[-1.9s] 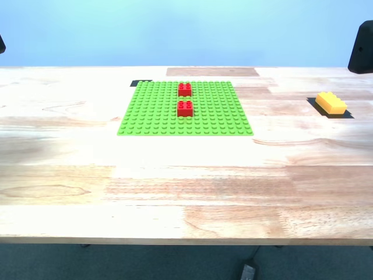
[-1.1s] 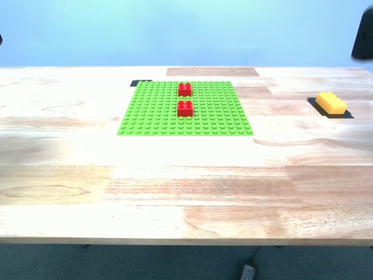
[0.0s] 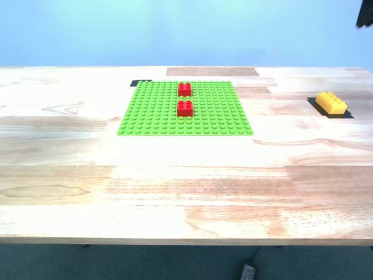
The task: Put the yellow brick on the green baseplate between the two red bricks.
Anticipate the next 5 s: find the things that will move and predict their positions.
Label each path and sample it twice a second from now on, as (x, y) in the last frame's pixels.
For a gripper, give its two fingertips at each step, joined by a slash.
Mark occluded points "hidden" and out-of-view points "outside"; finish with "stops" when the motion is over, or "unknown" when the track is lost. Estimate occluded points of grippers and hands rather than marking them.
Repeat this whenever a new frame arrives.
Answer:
yellow brick: (331, 103) (331, 103) (331, 103) (331, 103) (325, 85) (315, 53) (260, 30) (195, 48) (189, 83) (187, 97) (186, 97)
right gripper: (357, 27)/(367, 26) (327, 61)/(358, 59) (323, 85)/(351, 83) (321, 101)/(346, 99) (316, 87)/(336, 84) (307, 58)/(323, 52) (256, 38)/(264, 32) (195, 58)/(196, 50) (190, 90)/(191, 82) (188, 104)/(188, 96) (188, 105)/(188, 96)

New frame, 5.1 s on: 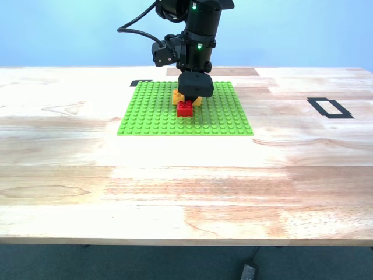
right gripper: (188, 106)/(188, 96) (181, 96)/(182, 89) (182, 88)/(183, 84) (184, 91)/(184, 89) (183, 95)/(184, 93) (182, 93)/(184, 90) outside outside outside outside outside

